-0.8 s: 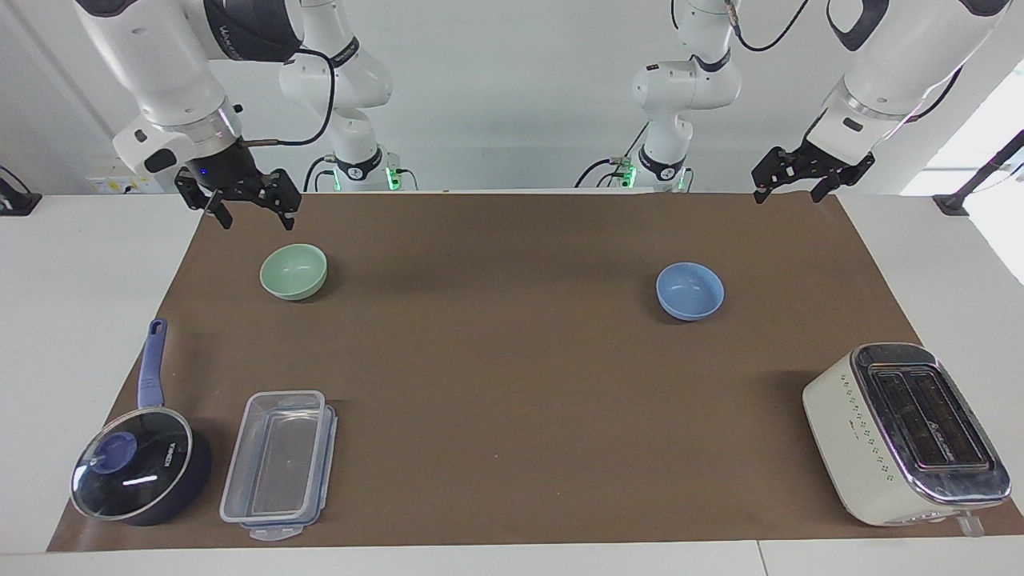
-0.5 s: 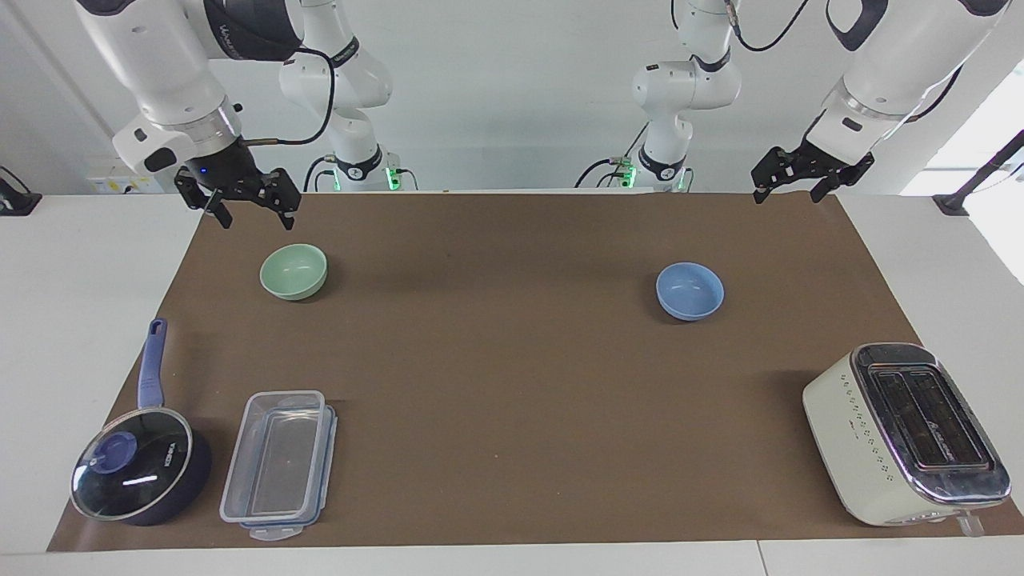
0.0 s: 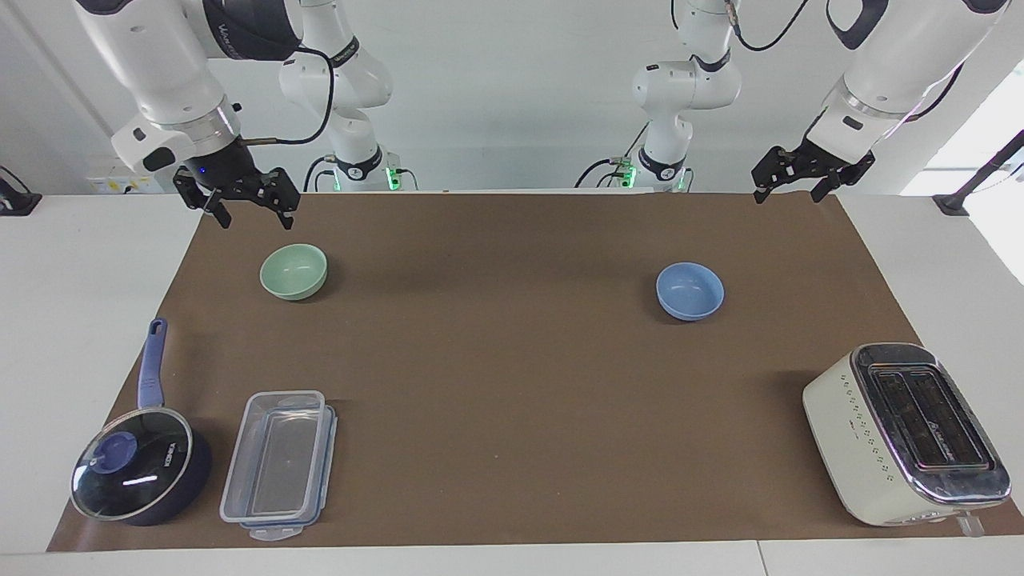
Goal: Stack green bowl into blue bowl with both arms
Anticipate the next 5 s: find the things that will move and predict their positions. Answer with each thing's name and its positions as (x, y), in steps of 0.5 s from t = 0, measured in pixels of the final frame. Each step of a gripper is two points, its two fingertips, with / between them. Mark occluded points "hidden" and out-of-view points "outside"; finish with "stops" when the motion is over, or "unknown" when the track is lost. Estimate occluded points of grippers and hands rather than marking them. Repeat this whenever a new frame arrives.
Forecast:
green bowl: (293, 272) (293, 272) (293, 272) (293, 272) (293, 272) (293, 272) (293, 273) (292, 271) (319, 261) (395, 248) (474, 248)
blue bowl: (690, 291) (690, 291) (690, 291) (690, 291) (687, 291) (684, 290) (605, 283) (531, 282) (523, 287) stops
robot's left gripper: (762, 198)/(815, 197) (756, 218)/(807, 216) (724, 259)/(770, 262) (702, 279)/(744, 285) (697, 286)/(728, 290) (711, 291)/(713, 291) (642, 289)/(644, 289) (547, 275)/(549, 275) (543, 285)/(552, 285) (571, 279)/(613, 276) (725, 251)/(773, 248)
robot's right gripper: (229, 224)/(287, 225) (231, 225)/(288, 226) (227, 243)/(279, 246) (237, 253)/(283, 256) (241, 266)/(284, 269) (242, 271)/(281, 274) (259, 275)/(271, 276) (264, 272)/(266, 273) (283, 262)/(285, 262) (367, 249)/(369, 249) (449, 255)/(451, 254)

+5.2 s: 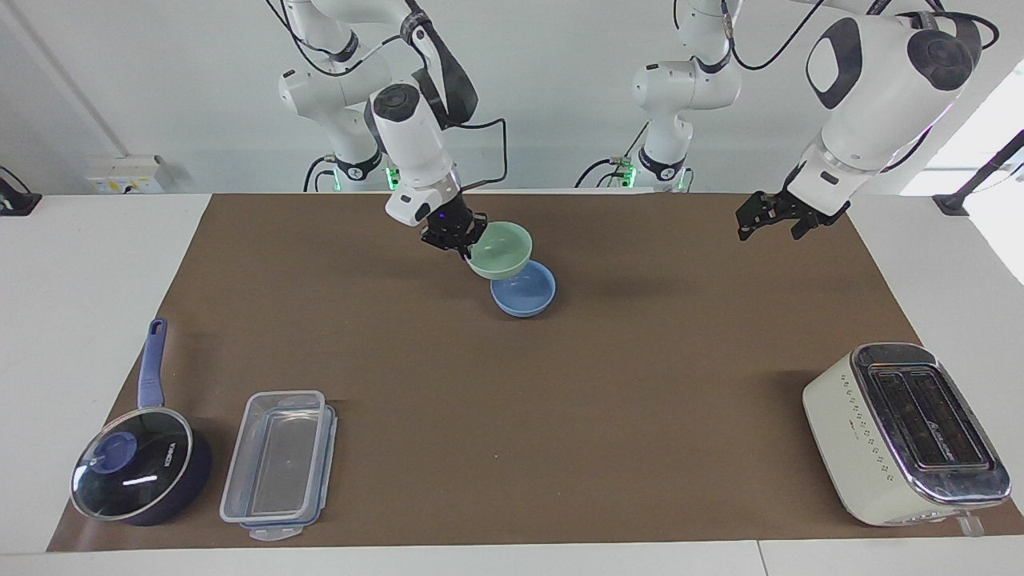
green bowl: (498, 250) (520, 259) (523, 267) (525, 274) (524, 276) stops
robot's left gripper: (744, 236)/(794, 234) (747, 215)/(797, 214) stops
robot's right gripper: (467, 258)/(469, 258) (490, 269)/(492, 268) (493, 277)/(495, 276) (495, 284)/(497, 283) (495, 285)/(497, 284) (491, 287)/(493, 287) (471, 288)/(496, 280) (367, 266)/(414, 262) (285, 262)/(334, 265) (255, 240)/(308, 244) (239, 221)/(295, 225)

